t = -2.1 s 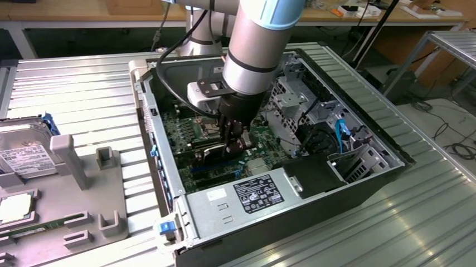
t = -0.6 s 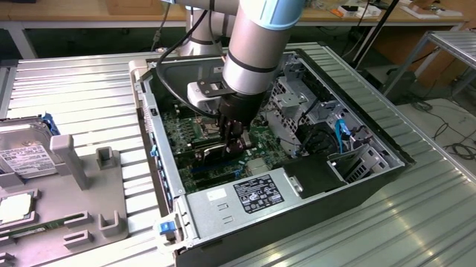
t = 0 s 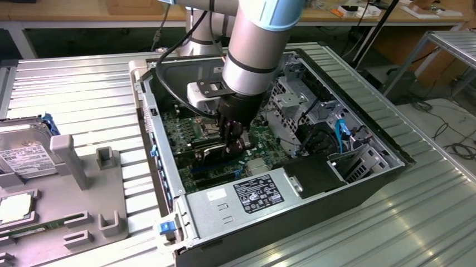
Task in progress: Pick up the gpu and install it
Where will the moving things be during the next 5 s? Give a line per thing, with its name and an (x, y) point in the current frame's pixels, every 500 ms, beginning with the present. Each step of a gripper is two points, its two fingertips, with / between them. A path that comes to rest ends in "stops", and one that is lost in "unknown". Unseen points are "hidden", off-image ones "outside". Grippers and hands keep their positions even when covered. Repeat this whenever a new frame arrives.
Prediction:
gripper: (220, 148)/(223, 154) (221, 148)/(223, 154) (222, 148)/(225, 154) (224, 147)/(227, 154) (224, 148)/(227, 154) (223, 148)/(226, 155) (221, 149)/(224, 156) (221, 149)/(224, 156) (221, 148)/(225, 157) (220, 146)/(226, 157) (222, 136)/(228, 148)

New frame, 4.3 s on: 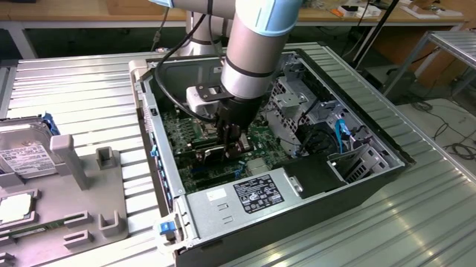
gripper: (220, 147)/(225, 158) (221, 139)/(227, 151) (223, 132)/(229, 143) (223, 132)/(229, 143) (225, 137)/(226, 138) (226, 137)/(226, 138) (226, 137)/(226, 138) (226, 137)/(226, 138) (218, 138)/(218, 138) (208, 139)/(208, 140) (201, 140)/(201, 141)

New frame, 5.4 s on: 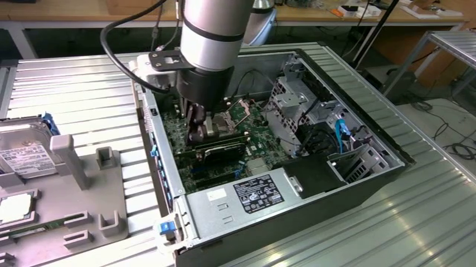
gripper: (191, 142)/(191, 142) (183, 143)/(184, 143) (178, 144)/(179, 144) (172, 145)/(172, 145) stops

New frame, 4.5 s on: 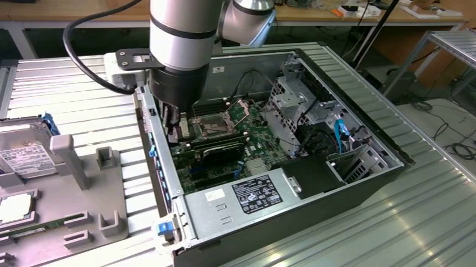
gripper: (170, 144)/(170, 144) (169, 145)/(169, 145) (168, 146)/(168, 146) (168, 146)/(168, 147) (167, 147)/(167, 147) (170, 146)/(170, 146) (178, 143)/(179, 143) (185, 142)/(185, 142) (192, 142)/(192, 142) (202, 143)/(202, 144) (213, 145)/(213, 145)

